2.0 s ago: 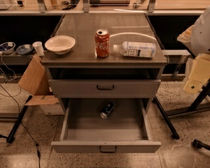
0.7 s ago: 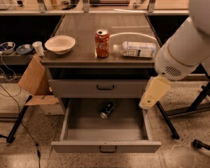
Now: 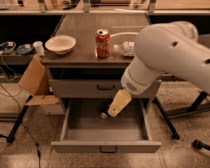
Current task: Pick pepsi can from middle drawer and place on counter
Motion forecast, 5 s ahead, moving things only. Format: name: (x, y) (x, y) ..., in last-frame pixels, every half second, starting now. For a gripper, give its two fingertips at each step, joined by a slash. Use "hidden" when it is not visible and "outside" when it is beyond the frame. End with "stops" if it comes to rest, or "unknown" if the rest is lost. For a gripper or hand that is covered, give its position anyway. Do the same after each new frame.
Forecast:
robot gripper: (111, 115)/(111, 110) (93, 118)/(95, 112) (89, 117)/(92, 111) (88, 116)/(91, 110) (90, 115)/(93, 111) (92, 113)/(94, 111) (92, 113)/(95, 112) (91, 109)/(94, 111) (89, 104)/(93, 109) (88, 102)/(92, 108) (88, 103)/(92, 109)

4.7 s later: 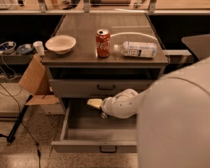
robot gripper: (88, 102)/(92, 108) (88, 103)/(92, 109) (89, 104)/(93, 110) (90, 104)/(94, 111) (91, 104)/(95, 111) (92, 104)/(96, 112) (93, 105)/(98, 112) (93, 106)/(98, 113) (92, 106)/(98, 113) (92, 105)/(99, 113) (95, 105)/(102, 112)

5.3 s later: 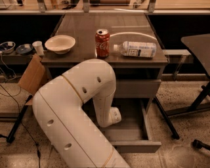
robot gripper: (97, 104)/(104, 112) (99, 105)/(106, 112) (101, 105)/(108, 112) (101, 105)/(108, 112) (102, 106)/(108, 112) (103, 107)/(108, 112) (102, 107)/(108, 112) (102, 107)/(107, 111) (102, 107)/(108, 111) (104, 109)/(110, 113) (106, 113)/(112, 115)

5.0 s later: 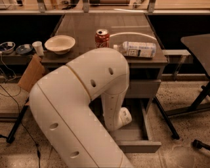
blue pepsi can: hidden hidden hidden (117, 120) (116, 121) (116, 120) (117, 117) (122, 115) (129, 112) (137, 109) (144, 106)
robot gripper: (106, 113)/(112, 115) (108, 116)/(114, 118) (111, 120)/(116, 121) (111, 121)/(116, 122) (111, 122)/(115, 123) (110, 121)/(115, 122) (112, 117)/(116, 119) (116, 116)/(120, 118) (124, 114)/(127, 115) (132, 111)/(134, 112) (139, 108)/(141, 109)

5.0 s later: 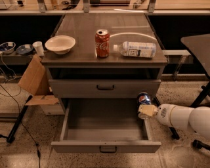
blue pepsi can: (144, 106) (148, 98) (148, 89) (148, 73) (150, 64) (150, 59) (150, 47) (145, 35) (140, 26) (133, 20) (128, 16)
robot gripper: (139, 108)/(141, 109) (142, 102)/(143, 102) (142, 94)/(143, 92) (142, 77)/(143, 76) (143, 69)/(145, 68) (144, 63)/(145, 62) (142, 52)/(144, 51) (138, 40)/(140, 38) (132, 30)/(135, 29) (126, 24)/(128, 23) (121, 20)/(124, 19)

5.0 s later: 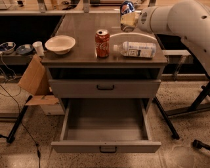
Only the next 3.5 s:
blue pepsi can: (128, 16) (129, 18) (135, 20) (139, 23) (136, 25) (132, 27) (130, 31) (130, 31)
robot gripper: (121, 20)/(124, 19) (122, 20)/(126, 19) (128, 22)/(133, 21) (132, 24)/(138, 24) (129, 26)/(136, 25) (125, 28)/(132, 27) (123, 32)/(131, 31) (123, 32)/(132, 31)

